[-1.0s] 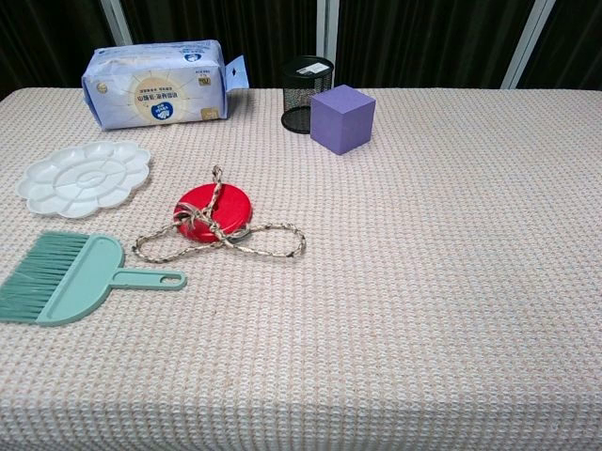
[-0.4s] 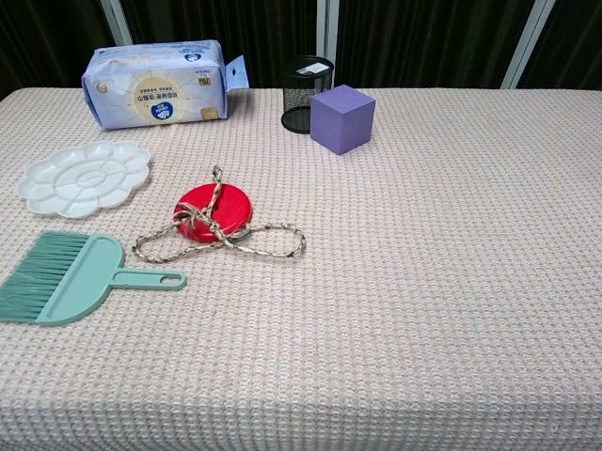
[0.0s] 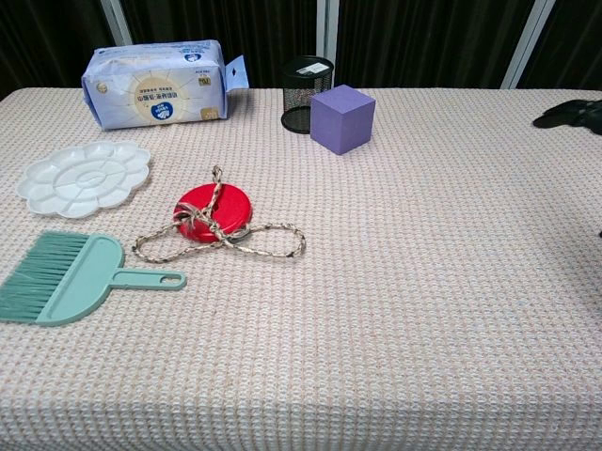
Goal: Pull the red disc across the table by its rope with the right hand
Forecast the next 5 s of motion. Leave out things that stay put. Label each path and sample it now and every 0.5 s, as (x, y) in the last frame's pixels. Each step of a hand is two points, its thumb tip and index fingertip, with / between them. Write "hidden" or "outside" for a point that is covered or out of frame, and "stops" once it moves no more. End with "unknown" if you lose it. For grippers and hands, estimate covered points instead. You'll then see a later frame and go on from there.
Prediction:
beige braided rope: (217, 230) (217, 230) (217, 230) (217, 230) (217, 230) (218, 232) (218, 231) (221, 230) (227, 223) (280, 200) (364, 169)
right robot hand: (600, 235)/(534, 123) (394, 243)/(325, 152) (319, 267)/(252, 192) (308, 272)/(259, 223) (299, 260)/(267, 234) (295, 259)/(276, 246) (293, 262)/(278, 252) (295, 254)/(288, 251) (303, 232)/(299, 229) (349, 178)/(345, 173) (453, 143)/(450, 138)

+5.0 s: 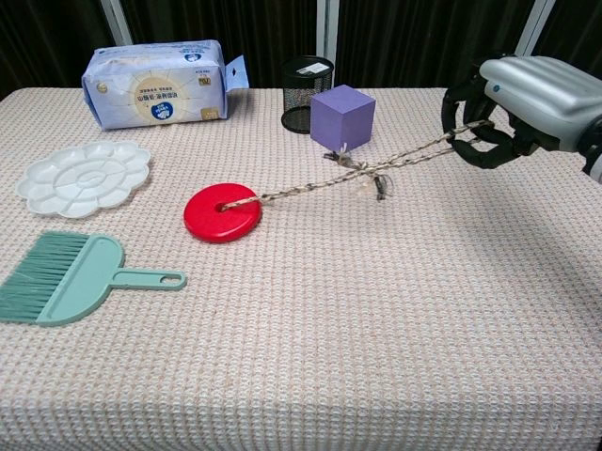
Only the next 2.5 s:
red disc: (222, 212) (303, 205) (386, 201) (463, 199) (498, 198) (498, 198)
beige braided rope: (364, 169) (450, 163) (527, 157) (583, 162) (583, 180) (526, 180)
right robot hand: (453, 143)/(450, 138) (545, 127)/(542, 120) outside outside outside (461, 109)/(456, 103)

